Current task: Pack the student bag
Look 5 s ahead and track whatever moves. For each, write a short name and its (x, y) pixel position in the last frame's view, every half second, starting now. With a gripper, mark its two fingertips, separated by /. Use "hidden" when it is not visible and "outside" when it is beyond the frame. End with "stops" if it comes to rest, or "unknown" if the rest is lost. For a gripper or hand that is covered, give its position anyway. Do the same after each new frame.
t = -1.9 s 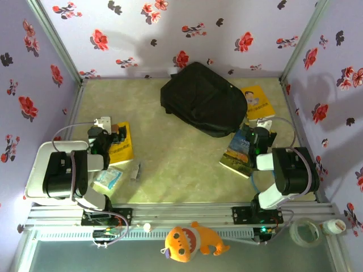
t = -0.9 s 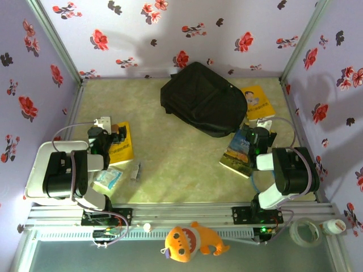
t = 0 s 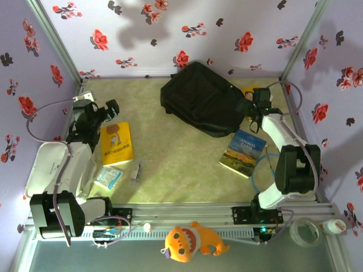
black backpack: (204, 100) (204, 100) (189, 101) (184, 101) (184, 101) (181, 105) (174, 111) stops
robot's left gripper: (93, 110)/(112, 102) (98, 118)/(117, 111) (102, 117)/(120, 111) (145, 115)/(159, 108) (186, 129)/(197, 122) (171, 129)/(183, 122) (139, 121)/(154, 114) (164, 120)/(178, 116) (184, 123)/(193, 122) (193, 127)/(199, 126) (197, 126)/(199, 126)
robot's right gripper: (243, 106)/(260, 116) (232, 109)/(246, 118) (194, 121)/(208, 128) (218, 102)/(232, 112) (217, 108)/(226, 113) (204, 126)/(211, 129) (183, 128)/(195, 134) (203, 110)/(213, 115) (203, 116)/(207, 117) (205, 119)/(207, 120) (204, 119)/(206, 120)

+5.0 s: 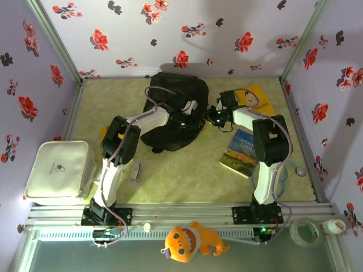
robot's left gripper: (197, 126)/(199, 126) (198, 122)/(198, 122) (196, 119)/(199, 120) (194, 128)/(199, 129) (197, 126)/(201, 127) (199, 127)/(199, 127) (196, 123)/(196, 123) (194, 124)/(194, 124) (184, 127)/(184, 127) (176, 134)/(176, 134) (187, 129)/(187, 129)
robot's right gripper: (204, 119)/(206, 120) (204, 116)/(207, 118) (204, 116)/(208, 118) (203, 114)/(207, 117) (203, 114)/(207, 117) (203, 114)/(207, 117) (202, 111)/(207, 116) (201, 110)/(203, 113) (201, 108)/(202, 109) (202, 105)/(207, 110) (200, 117)/(207, 128)

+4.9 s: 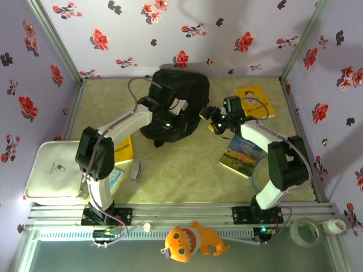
black backpack: (176, 106) (178, 106) (179, 106) (181, 106) (184, 105) (187, 106) stops
robot's left gripper: (185, 128)/(185, 128) (192, 131)/(192, 131) (192, 131)/(192, 131) (182, 137)/(182, 137) (178, 136)/(178, 136) (200, 136)/(200, 136) (200, 138)/(200, 138) (189, 142)/(189, 142) (178, 140)/(178, 140) (175, 141)/(175, 141) (189, 142)/(189, 142)
robot's right gripper: (201, 115)/(208, 125) (200, 119)/(204, 125) (199, 121)/(201, 124) (207, 121)/(208, 121) (205, 117)/(211, 124) (208, 121)/(215, 132) (207, 131)/(211, 138) (210, 133)/(212, 135) (210, 132)/(212, 134) (211, 131)/(214, 135) (204, 130)/(210, 141)

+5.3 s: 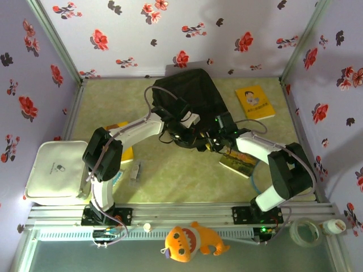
black backpack: (191, 108) (191, 108) (192, 109) (189, 107) (187, 104) (184, 102) stops
yellow book with cartoon cover: (116, 143) (116, 143) (116, 143) (116, 143) (116, 143) (116, 143) (116, 143) (117, 143) (123, 142) (137, 139) (137, 139)
robot's left gripper: (193, 141)/(193, 141) (185, 143)/(185, 143) (180, 140)/(180, 140) (172, 132)/(172, 132) (167, 126)/(167, 126) (144, 117)/(154, 117) (128, 122)/(145, 118) (110, 139)/(128, 131) (123, 141)/(138, 133) (133, 137)/(148, 128) (119, 147)/(133, 137)
robot's right gripper: (203, 135)/(207, 144) (206, 138)/(207, 140) (209, 138)/(209, 139) (211, 137)/(212, 138) (206, 136)/(207, 137) (182, 123)/(189, 131) (209, 111)/(219, 121) (210, 117)/(223, 126) (198, 118)/(213, 125) (176, 124)/(191, 127) (150, 135)/(160, 134)

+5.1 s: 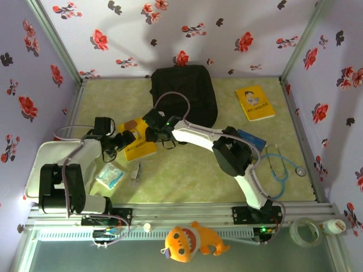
yellow book with cartoon cover: (137, 139) (137, 139) (137, 139) (138, 137) (139, 134) (136, 127) (143, 106) (164, 91) (173, 87) (175, 85) (183, 91)
robot's left gripper: (120, 149)/(132, 139) (123, 154)/(133, 146) (125, 153)/(133, 145) (128, 153)/(135, 146) (134, 148)/(138, 142) (136, 143)/(137, 141) (136, 115)/(137, 113) (167, 105)/(168, 104) (173, 101)/(174, 99) (176, 99)/(176, 98) (175, 104)/(176, 100)
robot's right gripper: (151, 136)/(160, 136) (153, 140)/(159, 139) (153, 141)/(159, 141) (152, 141)/(158, 141) (153, 140)/(158, 141) (153, 139)/(161, 141) (166, 113)/(179, 119) (185, 100)/(189, 114) (188, 96)/(187, 112) (184, 89)/(182, 101) (183, 98)/(183, 99)

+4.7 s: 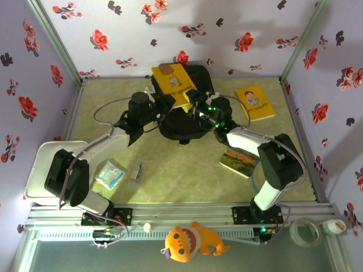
black backpack: (184, 102) (184, 102) (184, 102) (181, 104) (178, 107) (178, 107) (178, 107) (178, 107) (179, 107) (180, 109) (184, 111)
yellow book with cartoon cover: (175, 86) (188, 94) (215, 101) (217, 109) (218, 116) (224, 117) (227, 117) (231, 117) (234, 118) (223, 122) (205, 116)
robot's left gripper: (176, 100)/(176, 98) (168, 110)/(175, 102) (163, 114)/(175, 111) (165, 125)/(176, 122) (167, 130)/(179, 129) (175, 128)/(182, 135) (177, 134)/(182, 140) (178, 133)/(180, 134) (178, 115)/(179, 116) (178, 105)/(178, 106) (183, 106)/(183, 106)
robot's right gripper: (184, 93)/(183, 100) (190, 101)/(190, 103) (217, 110)/(219, 112) (220, 125)/(221, 126) (220, 123)/(221, 124) (230, 122)/(231, 124) (230, 122)/(231, 124) (234, 122)/(235, 123) (237, 129)/(239, 131) (228, 129)/(229, 130) (207, 124)/(208, 126)

